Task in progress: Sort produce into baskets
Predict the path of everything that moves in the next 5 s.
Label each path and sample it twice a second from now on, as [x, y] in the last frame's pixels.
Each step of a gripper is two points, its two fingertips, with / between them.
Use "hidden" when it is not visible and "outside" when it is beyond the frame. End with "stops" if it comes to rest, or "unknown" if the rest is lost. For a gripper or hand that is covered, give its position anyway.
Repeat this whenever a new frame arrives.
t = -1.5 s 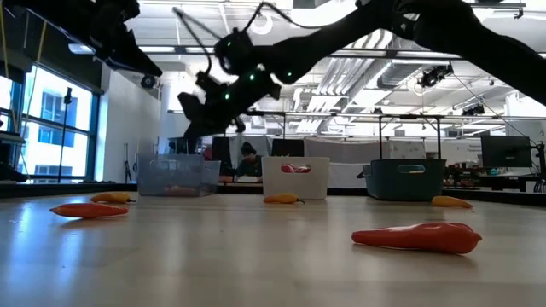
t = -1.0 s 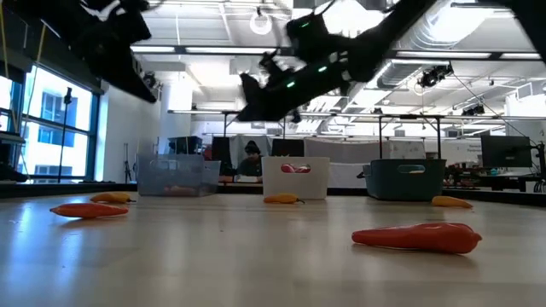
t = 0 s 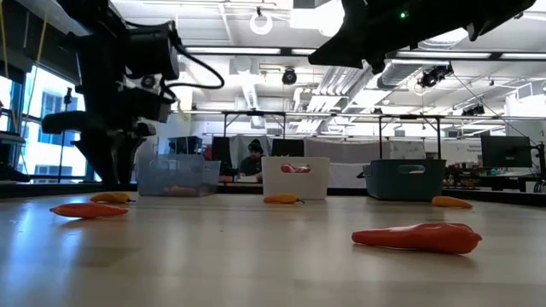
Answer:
yellow chili pepper: [111, 198] [144, 171] [177, 145] [186, 152] [183, 179] [183, 189] stops
red chili pepper: [417, 238] [417, 238] [417, 238] [417, 238] [417, 238] [417, 238] [417, 238] [417, 238] [417, 238] [398, 234] [299, 174]
robot's left gripper: [125, 184]/[114, 187] [112, 200]/[110, 200] [177, 140]/[177, 140] [188, 157]/[188, 157] [198, 154]/[198, 155] [214, 131]/[211, 130] [246, 99]/[239, 92] [347, 127]/[345, 116] [369, 234]/[371, 242] [371, 248]/[371, 248] [277, 176]/[277, 176]
robot's right gripper: [309, 60]/[309, 60] [309, 61]/[309, 61] [310, 64]/[310, 64] [312, 71]/[312, 71] [318, 88]/[318, 88] [322, 91]/[322, 91] [323, 92]/[323, 92] [325, 94]/[325, 94] [326, 96]/[326, 96] [327, 98]/[327, 99] [330, 104]/[330, 104]

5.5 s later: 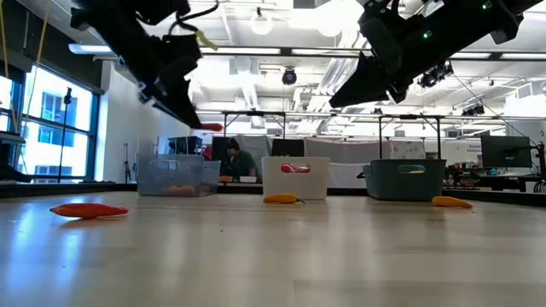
red chili pepper: [208, 127] [178, 159] [179, 191] stops
yellow chili pepper: [282, 199] [282, 199] [282, 199] [282, 199] [277, 199] [246, 196] [214, 193] [213, 197] [219, 197] [215, 183] [201, 160]
robot's left gripper: [198, 127]/[198, 127] [175, 155]/[175, 155] [185, 145]/[189, 147] [202, 106]/[205, 104] [180, 82]/[178, 77] [161, 66]/[157, 60] [158, 70]/[154, 64] [157, 74]/[153, 68] stops
robot's right gripper: [330, 104]/[330, 104] [332, 107]/[332, 107] [310, 171]/[316, 171] [300, 201]/[304, 201] [297, 201]/[298, 201] [264, 180]/[264, 180] [201, 123]/[201, 123] [193, 156]/[204, 156] [207, 201]/[219, 200] [190, 179]/[191, 179] [183, 118]/[183, 118]

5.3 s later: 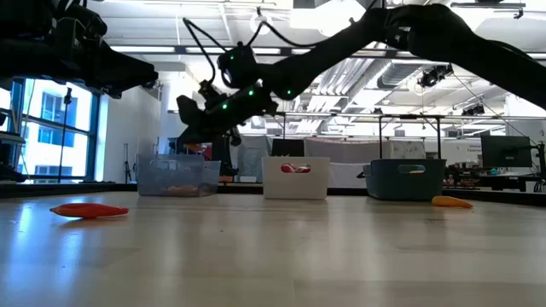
yellow chili pepper: [193, 147] [189, 173] [187, 189] stops
red chili pepper: [89, 210] [89, 210] [89, 210] [89, 210] [89, 210] [89, 210] [89, 210] [74, 207] [66, 195] [146, 138] [175, 152]
robot's left gripper: [157, 77]/[153, 71] [157, 77]/[153, 71] [150, 82]/[147, 79] [147, 75]/[146, 74] [141, 96]/[141, 96] [121, 138]/[120, 137] [110, 178]/[100, 174] [96, 215]/[88, 216] [91, 212]/[91, 212] [174, 128]/[174, 128] [197, 144]/[197, 144]
robot's right gripper: [180, 138]/[180, 138] [177, 146]/[184, 149] [180, 141]/[181, 141] [182, 150]/[182, 150] [232, 134]/[232, 134] [242, 133]/[242, 133] [243, 135]/[243, 135] [244, 136]/[244, 136] [244, 136]/[244, 136] [244, 137]/[244, 137] [271, 152]/[271, 152]

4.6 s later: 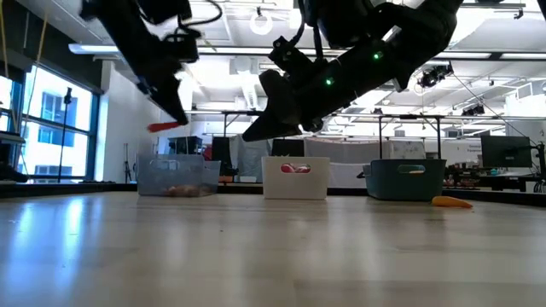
red chili pepper: [165, 126] [177, 159] [179, 178] [179, 190] stops
yellow chili pepper: [451, 202] [451, 202] [451, 202] [451, 202] [437, 196] [373, 150] [238, 122] [197, 136] [188, 171] [182, 186] [178, 188]
robot's left gripper: [184, 124]/[184, 124] [198, 150]/[198, 150] [204, 133]/[207, 132] [185, 71]/[184, 65] [156, 59]/[151, 51] [139, 62]/[135, 57] [140, 61]/[139, 60] [140, 55]/[140, 55] [141, 57]/[141, 57] [141, 61]/[141, 61] [147, 72]/[147, 72]
robot's right gripper: [244, 137]/[244, 137] [284, 151]/[284, 151] [355, 161]/[355, 161] [418, 187]/[425, 185] [434, 205]/[439, 204] [363, 151]/[363, 151] [234, 116]/[234, 116] [192, 130]/[192, 130] [180, 145]/[182, 145] [185, 138]/[189, 140] [258, 122]/[258, 122]

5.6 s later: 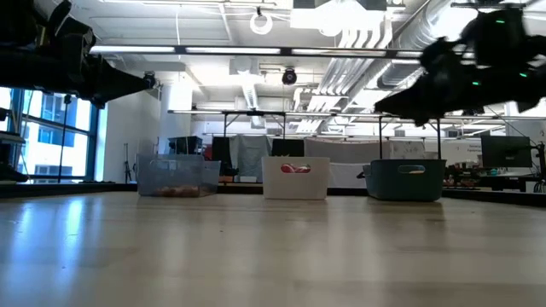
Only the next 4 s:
robot's left gripper: [149, 86]/[149, 86] [148, 88]/[148, 88] [148, 104]/[148, 104] stops
robot's right gripper: [370, 108]/[370, 108] [396, 94]/[396, 94] [397, 98]/[397, 98] [410, 74]/[410, 74] [410, 102]/[410, 102] [412, 114]/[412, 114] stops

